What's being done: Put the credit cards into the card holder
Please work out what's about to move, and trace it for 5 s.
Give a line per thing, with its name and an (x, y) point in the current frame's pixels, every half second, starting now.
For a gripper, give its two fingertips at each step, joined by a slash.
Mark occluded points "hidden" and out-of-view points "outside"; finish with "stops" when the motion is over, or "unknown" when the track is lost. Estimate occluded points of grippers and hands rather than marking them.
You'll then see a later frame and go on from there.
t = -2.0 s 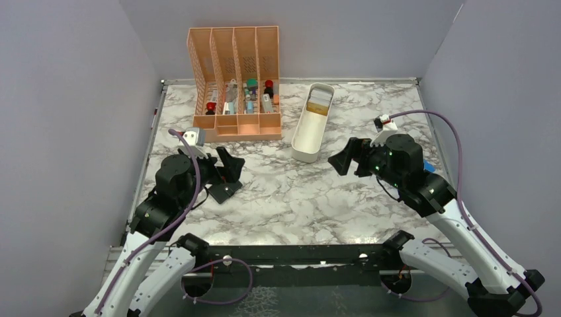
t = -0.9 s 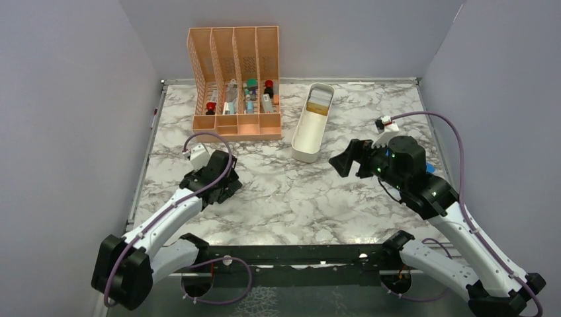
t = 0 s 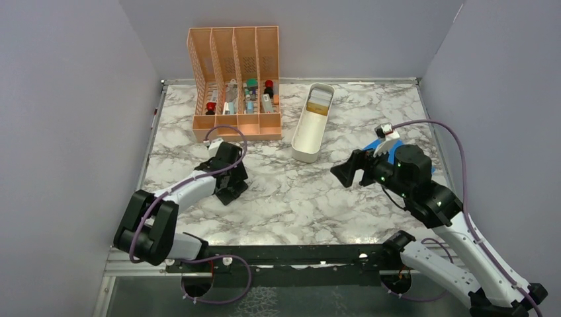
black card holder: (231, 191) (253, 202) (268, 210) (279, 213) (293, 213) (301, 211) (304, 205) (306, 203) (308, 205) (308, 209) (307, 212)
robot's left gripper: (221, 183)/(241, 175) (261, 200)/(280, 194) (267, 206)/(282, 206) (259, 210)/(275, 211) (268, 214)/(275, 215) (300, 211)/(300, 211) (291, 210)/(300, 207) (291, 201)/(295, 200) (304, 214)/(306, 213) (289, 202)/(295, 201) (277, 201)/(283, 199)
robot's right gripper: (333, 168)/(354, 162) (333, 172)/(353, 169) (332, 174)/(351, 172) (332, 175)/(352, 172) (330, 179)/(350, 177) (326, 187)/(342, 186) (322, 192)/(336, 192) (323, 199)/(333, 200) (320, 202)/(328, 204) (321, 206)/(331, 208) (305, 203)/(313, 203)

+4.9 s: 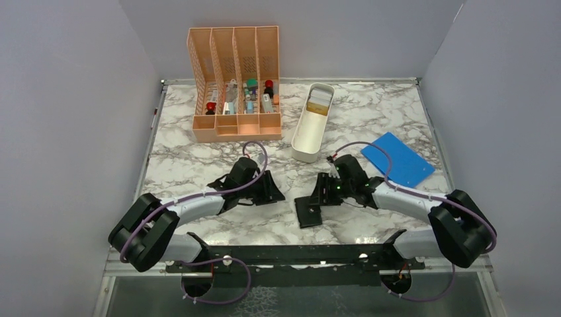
robot's left gripper: (278, 199)/(284, 197) (280, 203)/(285, 202) (294, 211)/(297, 211) (297, 212)/(299, 212) (297, 211)/(299, 211) (293, 207)/(295, 207) stops

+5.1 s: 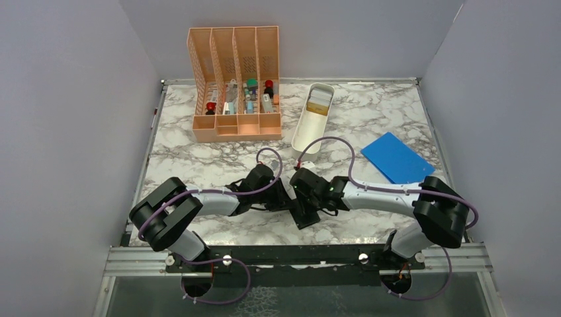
black card holder: (304, 212) (304, 212) (304, 212) (303, 211) (289, 212) (281, 217) (288, 217) (291, 217) stops
robot's left gripper: (293, 205)/(294, 204) (293, 205)/(294, 204) (293, 205)/(295, 204) (293, 205)/(295, 204) (270, 195)/(283, 191) (262, 207)/(277, 202) (260, 213)/(274, 208) (267, 216)/(279, 210) stops
robot's right gripper: (301, 208)/(308, 206) (307, 205)/(309, 205) (309, 204)/(309, 204) (313, 203)/(313, 203) (296, 198)/(296, 198) (298, 197)/(298, 197) (318, 207)/(318, 207) (324, 212)/(324, 212) (313, 203)/(323, 203) (302, 207)/(302, 207) (308, 213)/(308, 213)

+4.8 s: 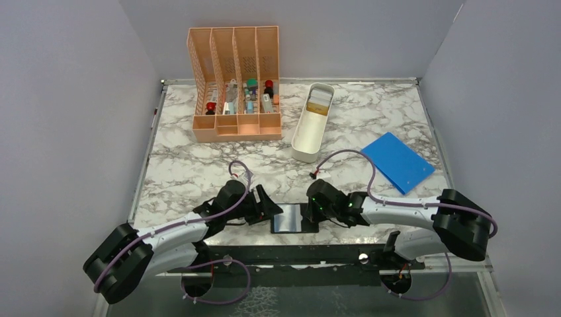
black card holder: (295, 218) (295, 218) (298, 217) (299, 217) (295, 214) (294, 207) (295, 203) (294, 202) (293, 203) (291, 202) (288, 201)
robot's left gripper: (272, 216)/(282, 210) (271, 215)/(283, 209) (283, 217)/(295, 213) (285, 213)/(292, 211) (283, 211)/(284, 210) (284, 200)/(285, 199) (286, 198)/(288, 198) (284, 200)/(285, 200) (280, 201)/(281, 200) stops
robot's right gripper: (307, 214)/(307, 214) (308, 213)/(308, 213) (308, 213)/(308, 213) (308, 213)/(308, 213) (301, 210)/(301, 210) (293, 201)/(295, 201) (295, 205)/(298, 204) (295, 205)/(298, 204) (297, 193)/(309, 191) (304, 153)/(317, 156) (315, 148)/(322, 150)

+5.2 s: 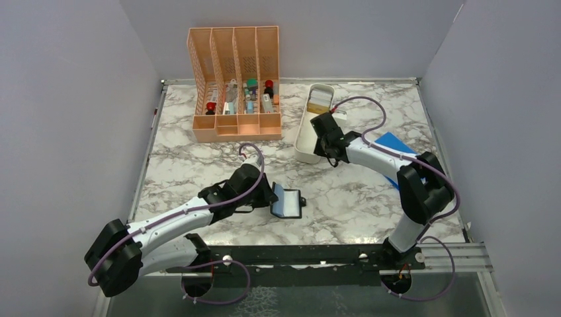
white oblong tray: (315, 123) (319, 137) (326, 151) (323, 153) (319, 155) (320, 157) (319, 157) (319, 156) (319, 154) (320, 151) (321, 149)
gold credit card: (318, 109) (320, 122) (327, 137) (325, 140) (323, 143) hidden (324, 145) hidden hidden hidden hidden
robot's right gripper: (318, 150)/(322, 151) (332, 166)/(333, 166) (339, 184)/(340, 185) (319, 190)/(324, 193) (310, 190)/(329, 196) (310, 157)/(330, 149) (322, 146)/(336, 132) (323, 138)/(333, 124) (326, 134)/(331, 126) (328, 130)/(330, 128) (328, 128)/(328, 128)

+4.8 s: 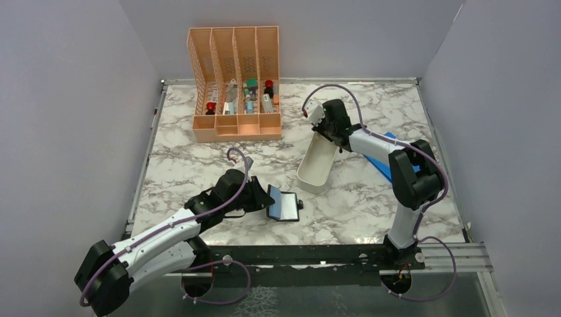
gold credit card: hidden (326, 132) (328, 130) (325, 158) (315, 191) (311, 206) (311, 216) (311, 224) (311, 224) stops
robot's left gripper: (273, 201)/(274, 201) (273, 201)/(274, 201) (281, 204)/(282, 203) (280, 209)/(283, 208) (268, 209)/(274, 207) (268, 209)/(270, 208) stops
robot's right gripper: (328, 129)/(329, 128) (329, 125)/(329, 125) (329, 119)/(329, 119) (327, 153)/(327, 153) (318, 190)/(318, 190) (313, 202)/(313, 202) (311, 217)/(311, 217) stops

